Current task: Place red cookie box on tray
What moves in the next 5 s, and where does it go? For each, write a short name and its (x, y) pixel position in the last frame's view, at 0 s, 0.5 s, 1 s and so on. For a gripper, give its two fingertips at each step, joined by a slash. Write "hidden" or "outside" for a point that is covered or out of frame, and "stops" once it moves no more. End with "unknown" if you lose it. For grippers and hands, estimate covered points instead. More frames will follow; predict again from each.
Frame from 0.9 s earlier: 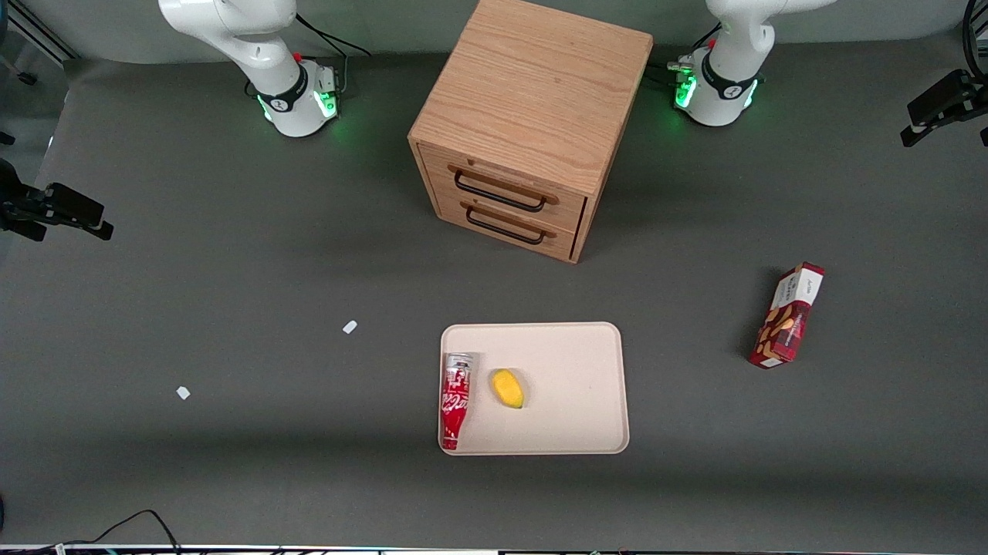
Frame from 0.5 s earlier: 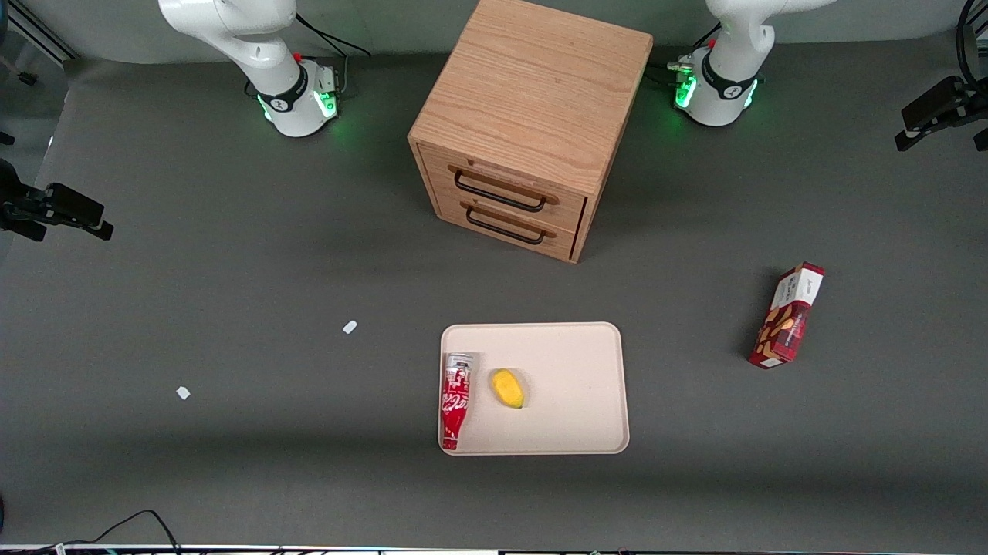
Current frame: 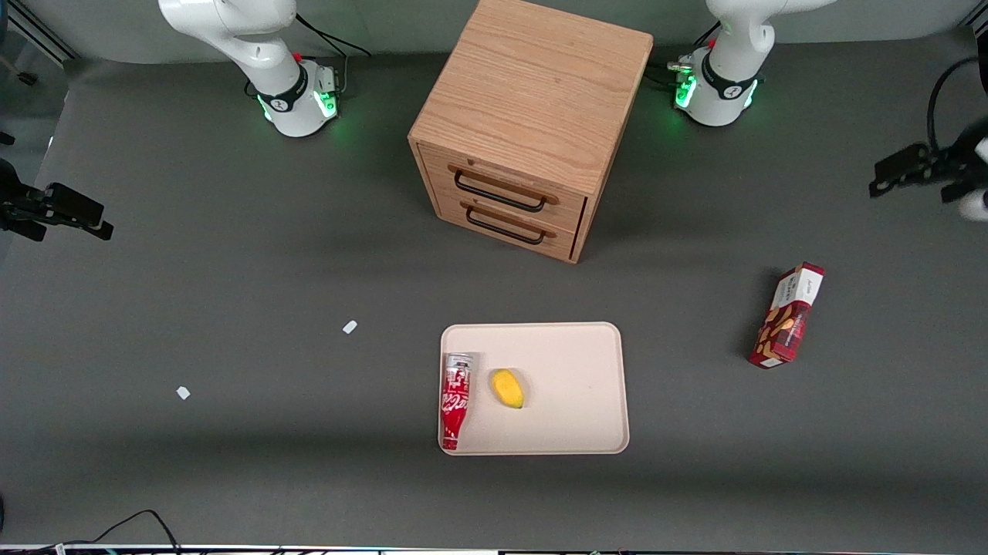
red cookie box: (787, 315) (787, 315) (787, 315) (788, 314) (789, 313) (795, 312) (823, 320) (737, 337) (683, 354) (634, 372) (611, 382)
gripper: (873, 193)/(940, 198) (836, 281)/(893, 296) (797, 301)/(846, 318) (769, 310)/(813, 327) (777, 313)/(799, 322) (791, 312)/(798, 315) (824, 319)/(831, 321) (738, 333)/(745, 334) (636, 376)/(642, 376) (609, 380)/(615, 380) (605, 384)/(612, 383)

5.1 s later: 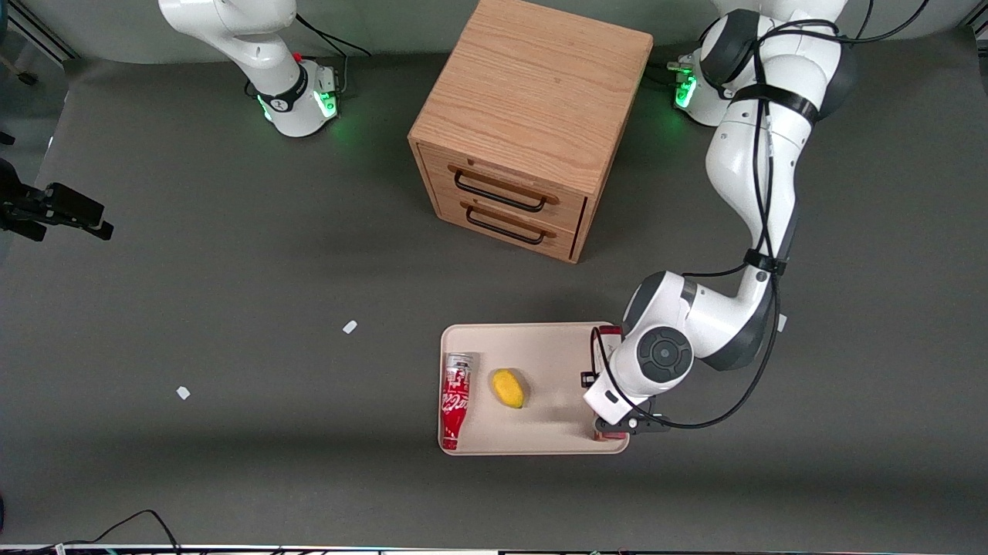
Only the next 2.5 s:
gripper: (602, 386)/(615, 386) (585, 394)/(629, 390) (617, 398)/(666, 389) (751, 327)/(811, 317) (857, 223)/(928, 218) (864, 163)/(935, 159)

